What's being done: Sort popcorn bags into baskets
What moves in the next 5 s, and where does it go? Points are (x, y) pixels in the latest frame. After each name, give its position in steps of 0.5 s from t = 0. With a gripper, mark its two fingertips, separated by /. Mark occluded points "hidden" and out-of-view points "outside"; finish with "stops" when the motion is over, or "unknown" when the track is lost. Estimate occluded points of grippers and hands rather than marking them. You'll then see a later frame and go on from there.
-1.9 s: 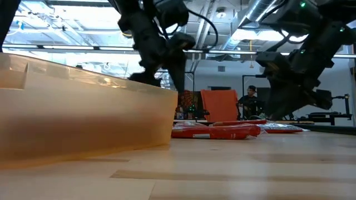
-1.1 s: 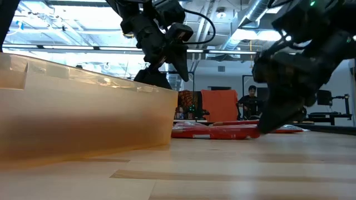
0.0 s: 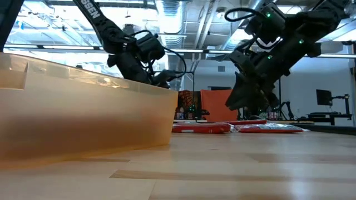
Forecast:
red popcorn bag: (199, 128) (198, 128) (197, 128) (200, 122) (184, 81) (111, 41) (62, 39) (46, 43) (37, 44) (45, 54) (51, 65)
robot's left gripper: (158, 123)/(170, 113) (159, 125)/(172, 116) (167, 135)/(181, 124) (181, 123)/(182, 122) (171, 76)/(171, 76) (108, 20)/(107, 19) (72, 33)/(71, 33) (53, 52)/(51, 51) (51, 49)/(49, 49) (53, 63)/(51, 62) (53, 65)/(42, 61)
robot's right gripper: (227, 105)/(232, 109) (230, 124)/(236, 127) (226, 130)/(231, 133) (226, 129)/(231, 132) (231, 81)/(235, 86) (240, 82)/(243, 86) (240, 90)/(244, 93) stops

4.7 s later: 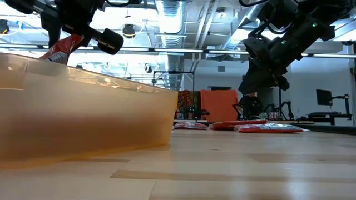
red popcorn bag: (47, 60) (53, 68) hidden hidden hidden hidden hidden hidden hidden hidden hidden
red popcorn bag: hidden hidden hidden hidden hidden hidden (161, 124) hidden hidden (100, 47) hidden
red popcorn bag: (190, 126) (190, 126) (190, 126) (190, 126) (190, 126) (190, 126) (193, 126) (197, 126) stops
robot's left gripper: (50, 64)/(48, 64) (64, 69)/(45, 62) (113, 63)/(97, 58) (151, 84)/(157, 81) (143, 109)/(154, 105) (140, 122)/(156, 116) (146, 129)/(152, 126) (153, 117)/(153, 117) (132, 66)/(132, 66) (91, 44)/(91, 44) (74, 65)/(74, 65)

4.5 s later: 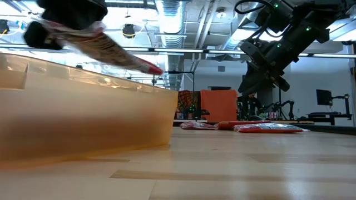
red popcorn bag: (198, 126) (198, 126) (198, 126) (198, 126) (198, 126) (193, 126) (188, 126) (187, 126) stops
robot's left gripper: (91, 44)/(91, 44) (74, 65)/(74, 65) (70, 76)/(73, 70) (126, 62)/(138, 46) (167, 97)/(176, 85) (163, 113)/(173, 104) (162, 129)/(173, 120) (164, 128)/(175, 119) (166, 127)/(176, 117) stops
robot's right gripper: (239, 91)/(244, 95) (241, 93)/(246, 97) (242, 93)/(246, 97) (240, 93)/(245, 97) (226, 102)/(228, 102) (204, 126)/(205, 126) (187, 120)/(188, 121) (197, 112)/(198, 112) (191, 122)/(191, 122) (195, 111)/(195, 111) (202, 129)/(202, 129)

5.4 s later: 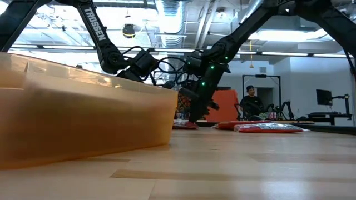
red popcorn bag: (180, 124) (182, 125) (167, 104) (152, 82) (132, 66) (90, 68) (66, 70) hidden hidden hidden hidden
robot's left gripper: (167, 127)/(177, 117) (167, 127)/(176, 118) (168, 126)/(176, 119) (176, 112)/(177, 111) (113, 50)/(114, 49) (43, 66)/(43, 65) (25, 84)/(24, 81) (5, 93)/outside outside (84, 60)/(84, 58) (82, 91)/(82, 91)
robot's right gripper: (189, 123)/(189, 123) (199, 128)/(199, 128) (189, 129)/(189, 129) (197, 92)/(198, 92) (223, 47)/(223, 47) (225, 44)/(225, 44) (225, 44)/(225, 44) (225, 44)/(226, 45) (228, 52)/(229, 53) (233, 72)/(233, 72) (233, 74)/(233, 74)

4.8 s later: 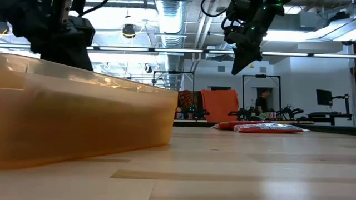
red popcorn bag: (241, 124) (241, 124) (241, 124) (238, 125) (218, 126) (200, 128) (191, 127) (193, 120) (202, 110) (152, 47) (94, 27)
red popcorn bag: (270, 128) (270, 128) (270, 128) (271, 129) (276, 130) stops
robot's left gripper: (93, 73)/(93, 73) (74, 103)/(74, 103) (105, 50)/(105, 49) (129, 58)/(136, 51) (137, 65)/(144, 58) (157, 97)/(164, 89) (160, 126)/(169, 120) (165, 133)/(176, 122) (177, 116)/(177, 116) (143, 37)/(143, 37) (105, 4)/(105, 4)
robot's right gripper: (233, 74)/(233, 74) (233, 74)/(234, 74) (252, 100)/(253, 100) (258, 117)/(258, 117) (241, 130)/(242, 130) (219, 111)/(219, 111) (213, 132)/(214, 132) (210, 133)/(211, 133) (219, 94)/(220, 94) (243, 68)/(244, 68) (241, 78)/(241, 78)

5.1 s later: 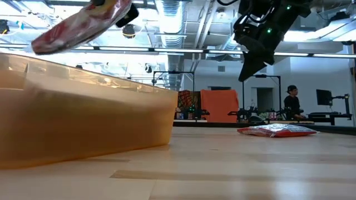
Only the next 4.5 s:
red popcorn bag: (82, 26) (86, 32) (90, 37) (93, 42) hidden hidden hidden hidden hidden hidden
red popcorn bag: (278, 131) (278, 131) (278, 131) (278, 131) (278, 131) (278, 131) (262, 130) (224, 130) (215, 130) (205, 129)
robot's left gripper: (104, 5)/(104, 5) (104, 29)/(104, 29) (105, 25)/(99, 20) (115, 33)/(97, 16) (136, 31)/(109, 1) (184, 34)/(177, 13) (201, 78)/(209, 62) (197, 107)/(207, 92) (183, 127)/(194, 113) (189, 134)/(200, 119)
robot's right gripper: (241, 80)/(241, 80) (246, 83)/(246, 83) (249, 85)/(250, 85) (253, 86)/(253, 86) (253, 86)/(254, 86) (278, 110)/(279, 110) (292, 133)/(293, 133) (242, 118)/(243, 119) (263, 128)/(264, 129) (241, 135)/(241, 135)

